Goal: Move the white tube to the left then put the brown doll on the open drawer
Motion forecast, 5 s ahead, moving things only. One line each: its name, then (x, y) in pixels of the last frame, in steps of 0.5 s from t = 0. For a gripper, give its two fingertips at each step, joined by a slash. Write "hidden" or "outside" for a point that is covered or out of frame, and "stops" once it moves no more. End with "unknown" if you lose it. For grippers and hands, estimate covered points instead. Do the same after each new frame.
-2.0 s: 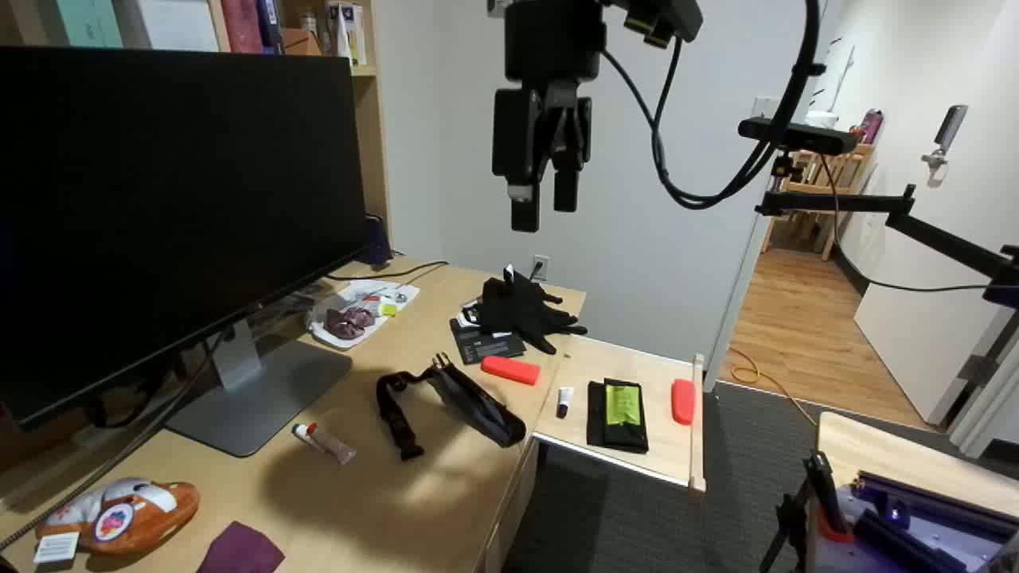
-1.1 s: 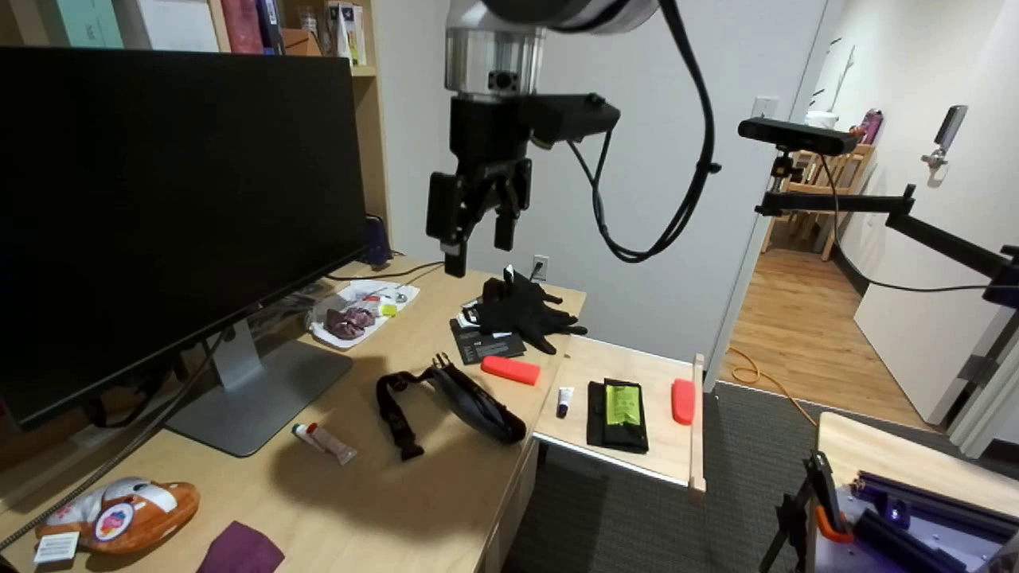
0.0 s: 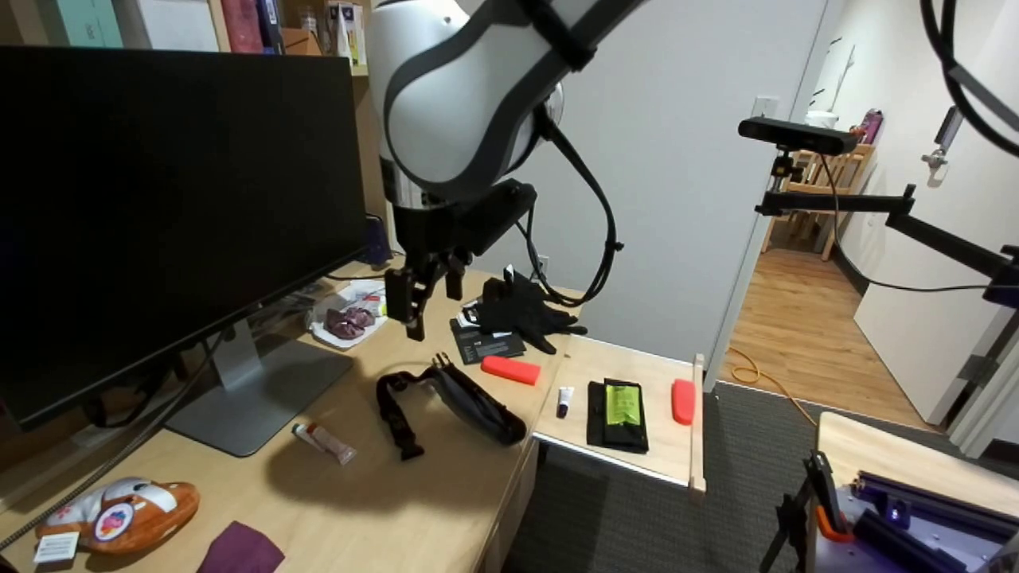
white tube with orange label: (325, 442) (325, 442) (325, 442) (325, 442) (325, 442) (325, 442) (325, 442) (326, 442) (325, 436) (347, 447) (369, 458)
gripper: (454, 299)/(418, 336) (427, 335)/(388, 372) (393, 374)/(352, 413) (364, 394)/(320, 434) (365, 396)/(321, 435) (362, 409)/(319, 450) (351, 423)/(317, 457) (334, 438)/(321, 452) (328, 435)/(323, 439) (341, 424)/(337, 429) (371, 463)/(369, 470)

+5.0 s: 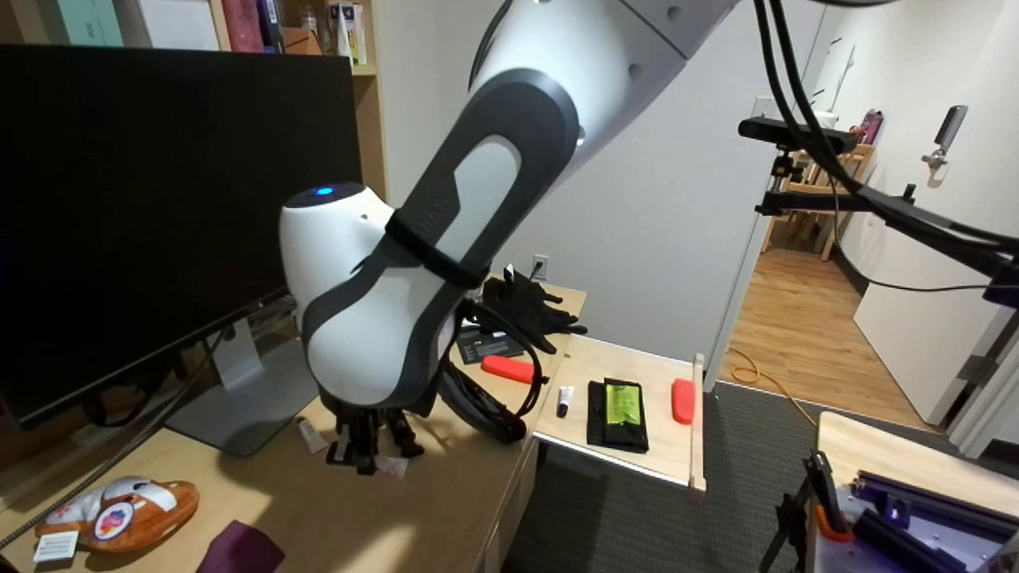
white tube with orange label: (369, 458) (371, 488) (372, 518) (338, 566) hidden hidden hidden hidden hidden hidden hidden
gripper: (371, 463)/(369, 470) (376, 468)/(373, 474) (396, 508)/(393, 515) (341, 565)/outside outside outside outside outside outside outside outside

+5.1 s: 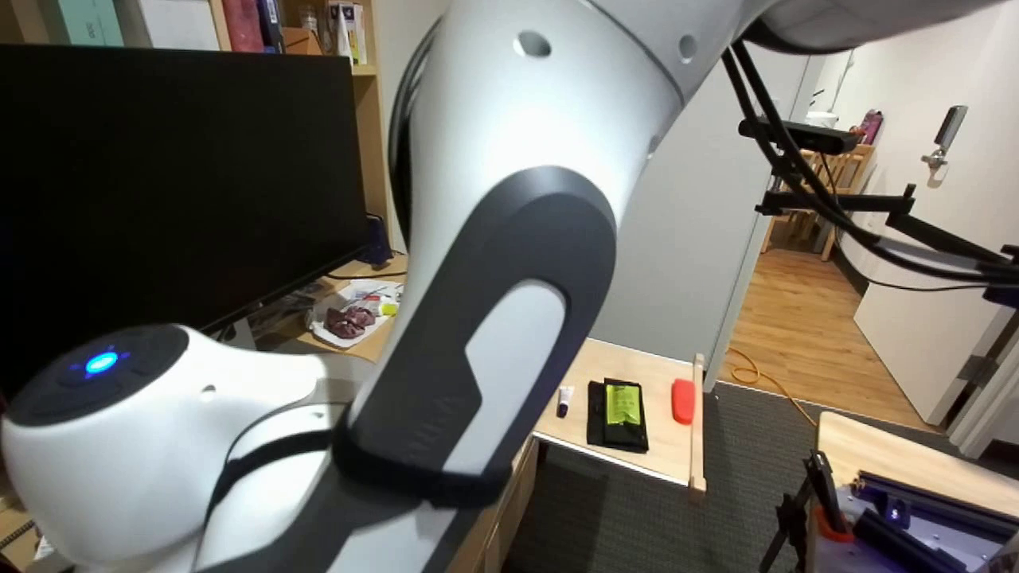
brown plush doll: hidden (121, 517) (121, 517) (121, 517) (121, 517) (121, 517) (121, 517) (121, 517) (121, 517) (124, 518) (171, 507)
gripper: outside (233, 505)/(275, 568) (268, 464)/(290, 529) (243, 476)/(226, 556) (221, 435)/(167, 504) (223, 448)/(163, 516) (212, 464)/(146, 531) (187, 475)/(121, 542) (168, 494)/(134, 529) (148, 511)/(140, 519) (200, 496)/(196, 504)

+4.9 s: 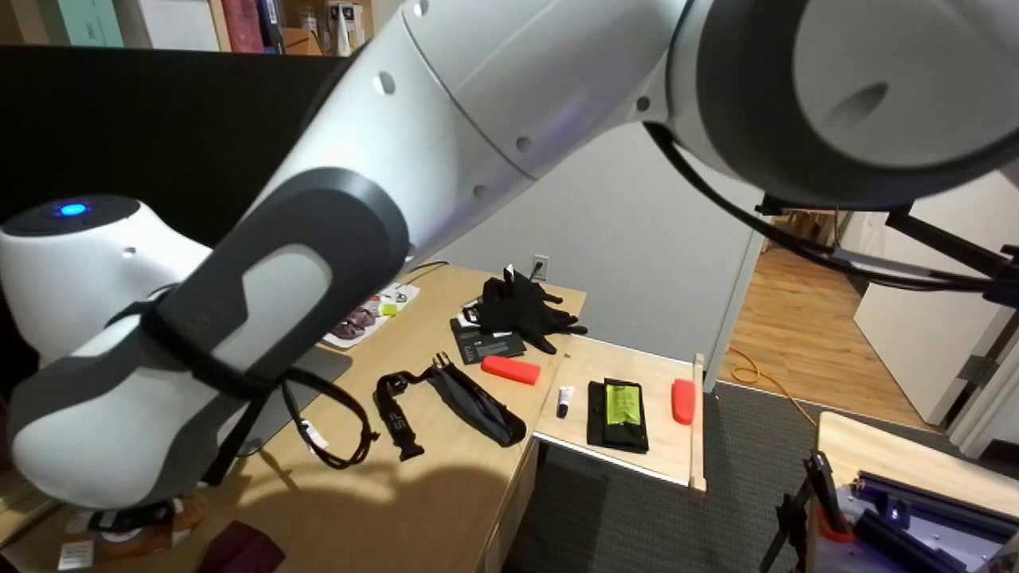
brown plush doll: (135, 522) (271, 465) (382, 388) (469, 331) (530, 310) (537, 306) (545, 304) (564, 319) (582, 334) (593, 345) (595, 349)
gripper: (172, 508)/(167, 516) (297, 453)/(295, 460) (405, 377)/(404, 382) (492, 327)/(489, 331) (551, 309)/(547, 311) (554, 305)/(550, 307) (556, 302)/(552, 303) (590, 308)/(586, 309) (606, 325)/(602, 325) (593, 350)/(590, 351) (595, 352)/(592, 353)

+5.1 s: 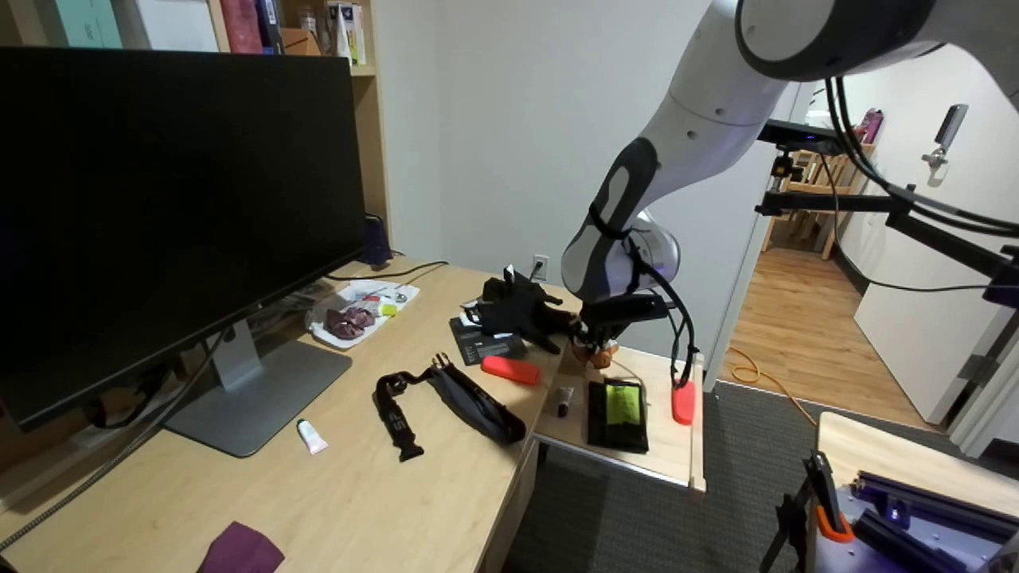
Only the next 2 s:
gripper: (597, 353)/(593, 354) (607, 356)/(602, 357) (612, 350)/(589, 354) (609, 323)/(569, 325) (585, 331)/(548, 342)

